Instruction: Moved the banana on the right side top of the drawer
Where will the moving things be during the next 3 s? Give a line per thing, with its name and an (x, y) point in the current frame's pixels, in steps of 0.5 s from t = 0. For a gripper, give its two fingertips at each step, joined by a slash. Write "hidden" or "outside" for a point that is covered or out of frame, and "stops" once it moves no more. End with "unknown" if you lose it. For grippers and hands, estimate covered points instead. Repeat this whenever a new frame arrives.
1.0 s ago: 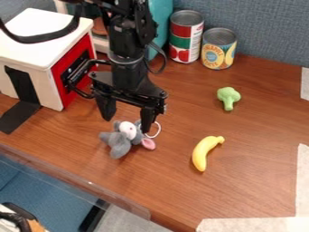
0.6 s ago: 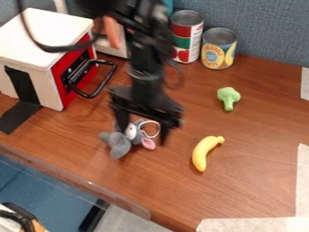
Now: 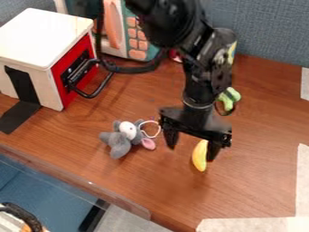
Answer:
yellow toy banana: (204, 151) (202, 149) (189, 149) (162, 130) (93, 45) (49, 21) (28, 32)
black robot gripper: (171, 149)/(210, 161) (178, 146)/(209, 153) (178, 150)/(196, 154) (150, 128)/(169, 132) (80, 44)/(100, 46) (37, 21)/(56, 22) (17, 32)/(34, 34)

